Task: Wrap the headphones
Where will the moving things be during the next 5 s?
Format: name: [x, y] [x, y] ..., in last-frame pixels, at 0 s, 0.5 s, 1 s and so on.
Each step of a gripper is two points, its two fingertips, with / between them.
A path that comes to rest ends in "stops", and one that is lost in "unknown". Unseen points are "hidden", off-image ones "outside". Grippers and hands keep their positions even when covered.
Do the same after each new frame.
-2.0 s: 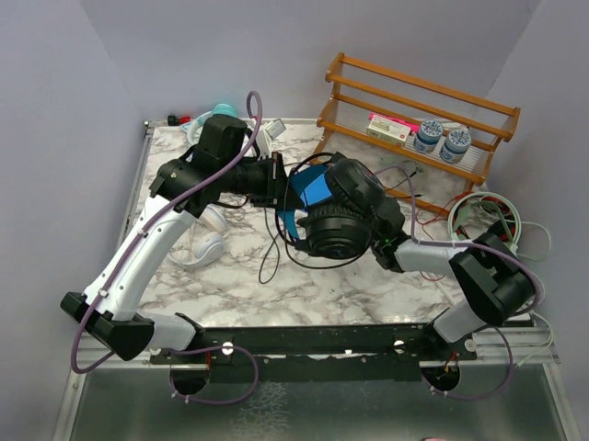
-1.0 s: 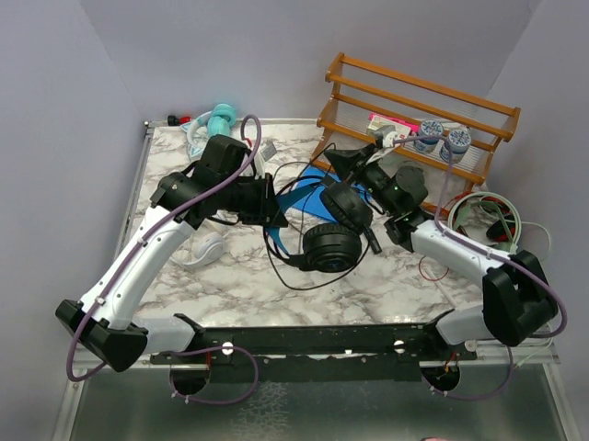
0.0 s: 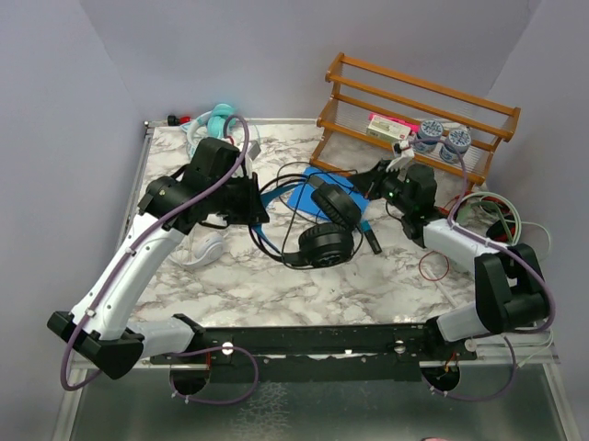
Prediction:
black and blue wired headphones: [307, 221] [305, 189] [289, 187] [273, 179] [257, 168] [257, 169] [261, 159] [267, 151] stops
robot's left gripper: [267, 218]/[269, 218] [264, 195]/[266, 194] [248, 205]/[249, 204] [227, 198]/[229, 197] [211, 188]/[213, 187] [204, 190]/[206, 188] [213, 173]/[215, 172] [222, 166]/[223, 165] stops
robot's right gripper: [352, 176]/[352, 176] [313, 240]/[313, 240] [282, 267]/[282, 267] [268, 250]/[268, 248] [248, 235]/[248, 232] [256, 220]/[258, 212] [285, 262]/[301, 237] [266, 243]/[287, 224] [256, 225]/[276, 212] [251, 230]/[253, 229] [259, 259]/[259, 259]

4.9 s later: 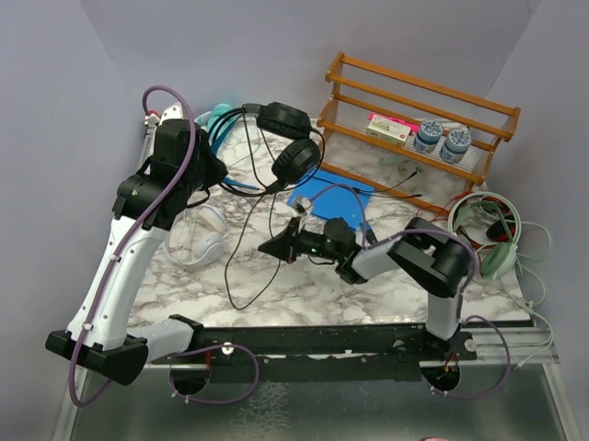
black and blue wired headphones: [268, 149] [268, 138] [268, 127] [261, 108] [251, 101] [241, 147] [257, 187] [267, 193] [283, 201] [305, 204] [318, 183]
robot's left gripper: [221, 166]/[223, 165] [221, 164]/[223, 163] [219, 148]/[221, 147] [209, 127]/[211, 126] [204, 116]/[206, 115] [180, 163]/[182, 162] [208, 178]/[210, 178] [211, 183]/[213, 183] [233, 192]/[235, 193] [263, 194]/[264, 194] [278, 187]/[280, 187]
robot's right gripper: [259, 248]/[259, 248] [248, 314]/[248, 313] [275, 312]/[275, 312] [295, 310]/[295, 309] [296, 306]/[296, 306] [302, 250]/[302, 250] [322, 166]/[322, 166] [335, 125]/[335, 125] [334, 121]/[334, 121] [321, 156]/[321, 156] [305, 194]/[305, 194]

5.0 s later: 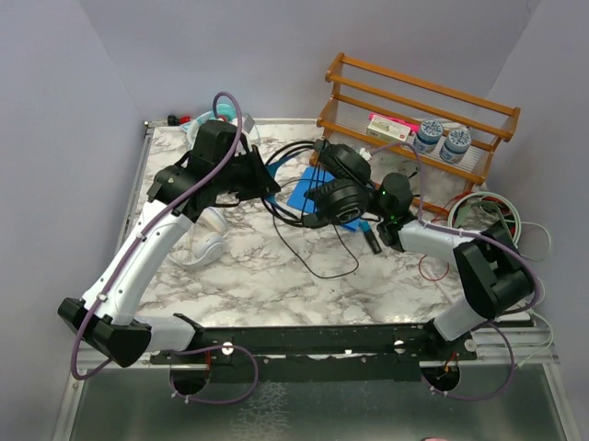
black and blue wired headphones: [318, 183] [315, 149] [290, 135] [261, 152] [267, 170] [274, 189] [281, 204] [297, 203] [311, 190] [307, 177] [297, 166]
robot's left gripper: [278, 187]/[280, 187] [281, 170]/[283, 169] [249, 156]/[250, 155] [204, 165]/[206, 164] [197, 174]/[199, 174] [213, 185]/[215, 185] [236, 193]/[238, 193] [255, 189]/[257, 189] [277, 190]/[279, 190] [265, 180]/[267, 179] [254, 180]/[256, 179]
robot's right gripper: [306, 194]/[306, 194] [287, 233]/[287, 232] [282, 264]/[281, 263] [272, 254]/[272, 253] [275, 200]/[275, 200] [292, 151]/[293, 150] [321, 143]/[322, 143] [309, 175]/[310, 175] [302, 200]/[303, 200] [292, 234]/[292, 234] [282, 261]/[282, 261]

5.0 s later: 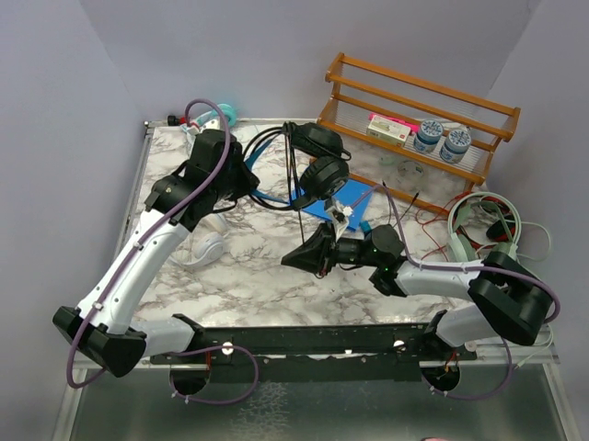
black and blue wired headphones: [297, 166] [283, 174] [269, 182] [263, 190] [270, 198] [277, 207] [290, 207] [299, 190] [300, 185] [300, 176] [300, 174]
robot's left gripper: [254, 180]/[256, 179] [232, 184]/[234, 183] [205, 192]/[207, 191] [204, 192]/[206, 191] [218, 194]/[220, 194] [231, 200]/[233, 201] [249, 195]/[251, 195] [258, 183]/[260, 183] [258, 179]/[260, 179] [258, 173]/[260, 173] [258, 168]/[260, 168]
robot's right gripper: [282, 261]/[282, 261] [280, 254]/[280, 252] [278, 211]/[278, 210] [293, 179]/[293, 179] [297, 166]/[299, 164] [311, 150]/[312, 148] [313, 165]/[315, 163] [299, 184]/[305, 176] [296, 215]/[302, 201] [295, 220]/[298, 211] [289, 249]/[289, 247]

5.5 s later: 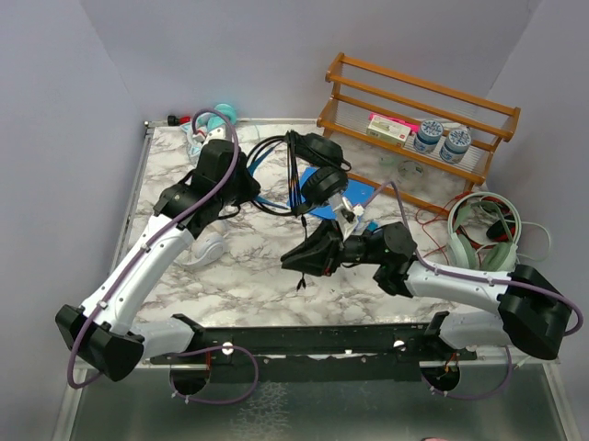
black and blue wired headphones: [300, 173] [294, 181] [291, 190] [294, 203] [297, 217] [300, 219] [297, 209] [289, 205] [283, 205] stops
robot's left gripper: [256, 185]/[258, 184] [251, 188]/[253, 188] [251, 202]/[252, 201] [253, 207]/[255, 206] [260, 223]/[262, 223] [263, 231]/[265, 230] [259, 218]/[260, 218] [250, 219]/[252, 218] [247, 223]/[248, 222] stops
robot's right gripper: [281, 262]/[280, 258] [260, 223]/[260, 219] [257, 199]/[257, 199] [261, 188]/[261, 188] [267, 184]/[267, 183] [276, 196]/[283, 191] [303, 243]/[314, 227] [307, 271]/[329, 262] [292, 261]/[314, 255] [286, 263]/[305, 259] [290, 264]/[290, 264]

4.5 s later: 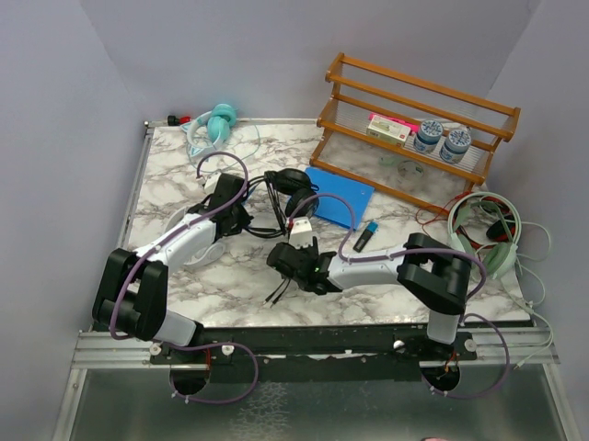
black and blue wired headphones: [281, 203] [281, 204] [281, 204] [284, 209] [288, 215] [289, 212] [290, 180] [291, 166] stops
robot's left gripper: [245, 221]/[247, 220] [245, 222]/[246, 221] [244, 222]/[245, 221] [246, 221]/[247, 220] [254, 228]/[256, 227] [249, 230]/[251, 229] [248, 193]/[250, 192] [247, 177]/[249, 176] stops
robot's right gripper: [286, 263]/[305, 259] [290, 264]/[290, 264] [285, 256]/[285, 256] [279, 239]/[279, 239] [273, 215]/[273, 215] [302, 247]/[306, 243] [314, 275]/[329, 257] [295, 254]/[308, 239] [279, 225]/[297, 214] [277, 219]/[290, 215] [274, 214]/[281, 212]

